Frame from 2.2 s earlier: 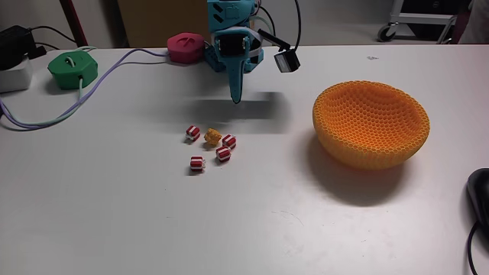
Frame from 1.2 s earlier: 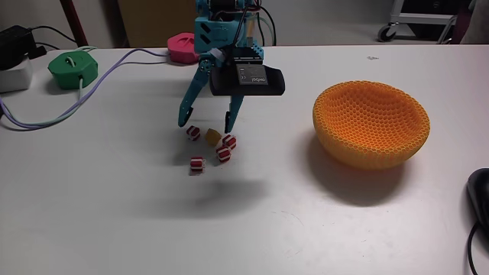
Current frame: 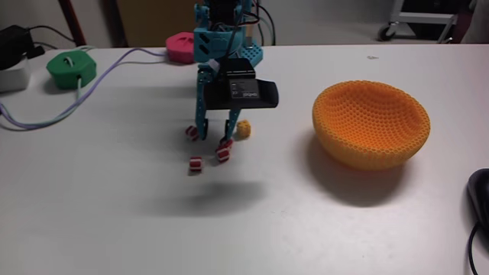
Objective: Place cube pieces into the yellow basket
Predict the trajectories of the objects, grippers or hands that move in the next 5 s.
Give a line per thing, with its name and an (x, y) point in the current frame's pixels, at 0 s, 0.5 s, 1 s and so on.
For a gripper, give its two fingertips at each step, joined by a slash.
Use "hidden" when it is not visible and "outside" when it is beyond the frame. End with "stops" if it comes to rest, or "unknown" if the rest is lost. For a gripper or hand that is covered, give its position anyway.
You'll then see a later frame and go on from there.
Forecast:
red and white striped cube: (227, 144) (225, 143) (227, 143) (296, 112) (334, 119) (360, 137) stops
red and white striped cube: (223, 154) (223, 154) (224, 154) (223, 158) (222, 159) (222, 159) (225, 158) (227, 158) (229, 157) (277, 148) (325, 139)
teal robot gripper: (202, 140)/(226, 142) (207, 138)/(241, 139) (217, 147)/(235, 148) (288, 119)/(305, 117) (284, 114)/(323, 109) (257, 115)/(324, 111) (245, 130)/(295, 127) (234, 145)/(267, 143) (222, 160)/(238, 160) (216, 152)/(248, 153) (209, 143)/(258, 147)

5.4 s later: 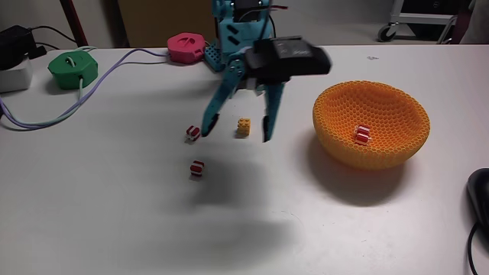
red and white striped cube: (197, 168) (197, 168) (197, 168) (200, 171) (205, 175) (209, 180) (242, 163) (344, 110) (352, 134) stops
yellow cube: (244, 127) (244, 127) (244, 127) hidden hidden hidden hidden (244, 127) (244, 127) (244, 127) (256, 122)
teal robot gripper: (204, 136)/(266, 141) (172, 149)/(225, 159) (183, 163)/(218, 168) (189, 170)/(221, 174) (191, 176)/(225, 180) (193, 182)/(229, 186) (234, 165)/(249, 164) (328, 108)/(350, 101) (287, 111)/(339, 100) (211, 129)/(257, 130) (226, 127)/(266, 128)

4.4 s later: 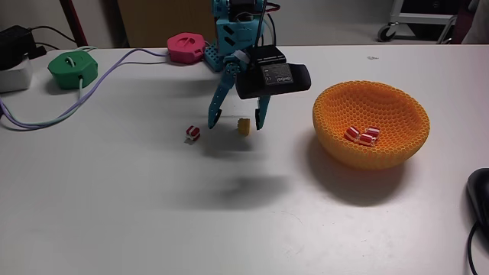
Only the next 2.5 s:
yellow cube: (244, 127) (244, 126) (301, 105) (347, 91) (352, 104) (358, 118)
teal robot gripper: (211, 128)/(258, 129) (212, 131)/(254, 132) (283, 113)/(310, 109) (326, 100)/(344, 94) (257, 108)/(286, 109) (189, 117)/(228, 124)

